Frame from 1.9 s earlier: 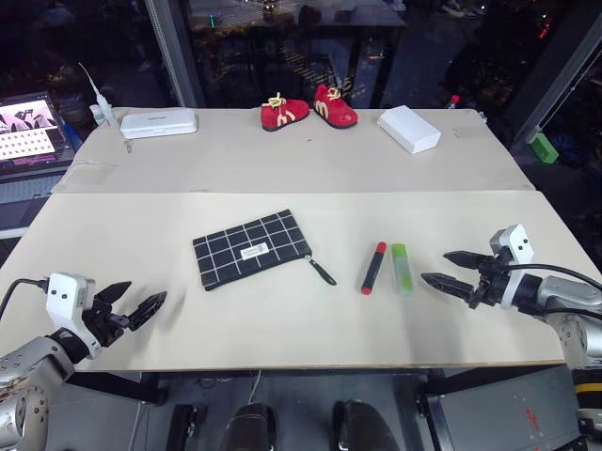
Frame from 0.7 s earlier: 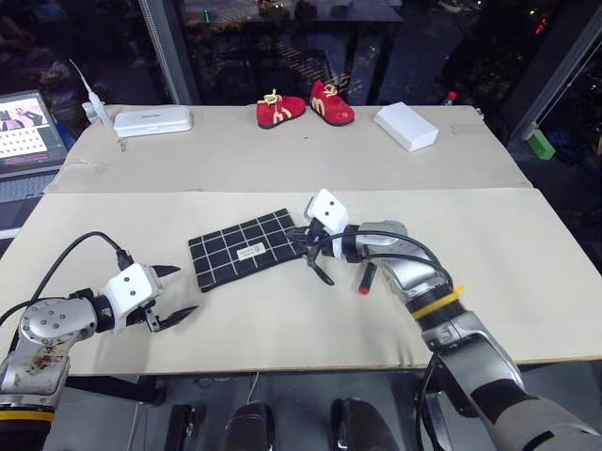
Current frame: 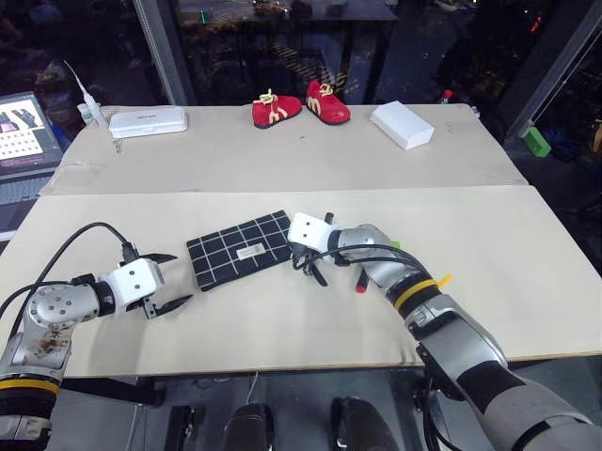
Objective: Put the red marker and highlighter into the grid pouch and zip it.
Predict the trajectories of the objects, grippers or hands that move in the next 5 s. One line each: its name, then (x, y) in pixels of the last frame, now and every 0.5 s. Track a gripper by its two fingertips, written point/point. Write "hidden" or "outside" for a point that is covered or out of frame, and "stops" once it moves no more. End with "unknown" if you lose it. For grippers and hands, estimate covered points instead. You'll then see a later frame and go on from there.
black grid pouch: (245, 249) (245, 250) (245, 249) (245, 246) (250, 245) (252, 245) (251, 245) (253, 245) (254, 244) (255, 239) (262, 225)
left gripper: (178, 257)/(193, 295) (209, 251)/(226, 291) (217, 248)/(234, 288) (203, 244)/(217, 284) (214, 241)/(223, 281) (216, 243)/(232, 284) (206, 237)/(215, 278) (216, 239)/(228, 275) (229, 254)/(236, 270) (236, 260)/(239, 264) (245, 236)/(246, 241)
right gripper: (291, 242)/(293, 252) (291, 241)/(293, 251) (292, 240)/(294, 251) (293, 240)/(295, 250) (297, 241)/(299, 251) (294, 241)/(296, 252) (293, 241)/(295, 252) (294, 241)/(296, 251) (295, 240)/(297, 250) (301, 211)/(293, 226) (331, 214)/(311, 229)

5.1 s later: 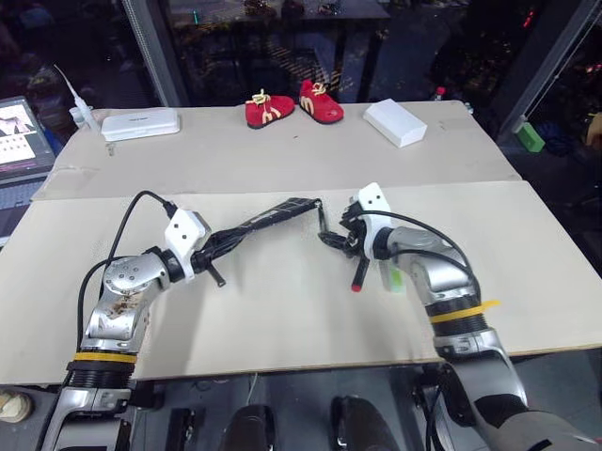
black grid pouch: (264, 221) (264, 221) (261, 222) (267, 233) (266, 229) (274, 229) (274, 230) (285, 237) (290, 230) stops
green highlighter: (398, 268) (398, 268) (398, 268) (398, 268) hidden (398, 268) (398, 268) (398, 268) (398, 268) (391, 253) (382, 234)
left gripper: (247, 229)/(248, 234) (247, 233)/(248, 238) (246, 240)/(248, 245) (250, 242)/(252, 247) (249, 243)/(251, 248) (254, 241)/(256, 246) (254, 249)/(256, 254) (264, 255)/(266, 259) (268, 241)/(269, 245) stops
right gripper: (340, 222)/(318, 235) (329, 215)/(315, 229) (321, 211)/(312, 223) (295, 245)/(293, 249) (266, 243)/(263, 247) (253, 256)/(250, 261) (316, 265)/(309, 292) (419, 256)/(402, 268) (399, 261)/(390, 275) (392, 249)/(384, 263) (386, 231)/(379, 245)

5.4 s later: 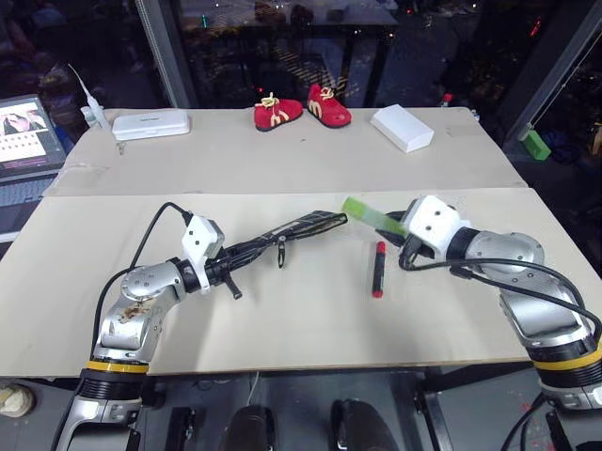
black grid pouch: (287, 233) (288, 233) (287, 236) (284, 240) (281, 244) (282, 246) (285, 246) stops
red and black marker: (378, 270) (372, 268) (367, 267) (366, 267) (366, 267) (366, 267) (366, 267) (366, 267) (371, 266) (373, 262) (370, 230)
green highlighter: (375, 219) (360, 228) (350, 230) (326, 234) (301, 244) hidden hidden hidden hidden hidden hidden
left gripper: (264, 244)/(265, 249) (264, 246)/(265, 251) (265, 257)/(267, 261) stops
right gripper: (382, 216)/(375, 230) (368, 220)/(365, 237) (358, 222)/(356, 238) (330, 223)/(329, 241) (302, 233)/(301, 251) (306, 237)/(302, 262) (334, 239)/(325, 263) (361, 240)/(347, 264) (368, 245)/(357, 267) (369, 248)/(364, 264) (366, 224)/(364, 233)

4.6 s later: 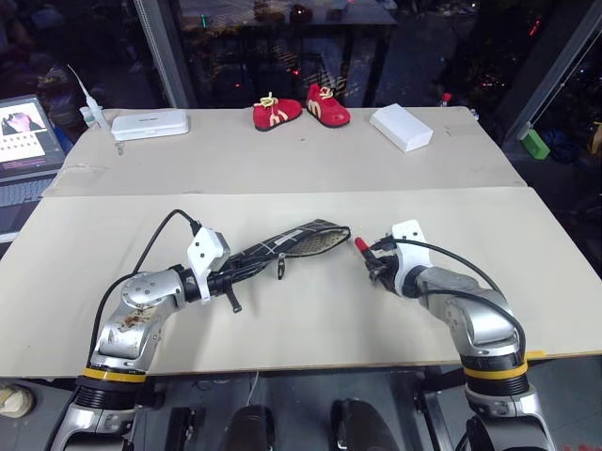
black grid pouch: (287, 245) (286, 243) (287, 243) (288, 244) (286, 247) (292, 247) (294, 247) (293, 243) (293, 243) (299, 247) (308, 253)
red and black marker: (373, 261) (370, 223) (349, 247) (325, 241) hidden hidden hidden hidden hidden hidden hidden
left gripper: (265, 260)/(267, 265) (265, 259)/(267, 264) (266, 259)/(268, 264) (267, 262)/(269, 267) (271, 263)/(273, 268) (270, 262)/(272, 267) (270, 261)/(272, 266) (270, 259)/(272, 264) (270, 259)/(272, 264) (274, 260)/(276, 265) (280, 265)/(282, 270)
right gripper: (369, 249)/(366, 263) (366, 218)/(364, 225) (345, 242)/(344, 252) (318, 237)/(317, 246) (289, 244)/(289, 256) (337, 279)/(334, 300) (331, 280)/(324, 301) (284, 253)/(271, 271) (283, 259)/(280, 264) (361, 247)/(357, 253) (383, 254)/(376, 264)

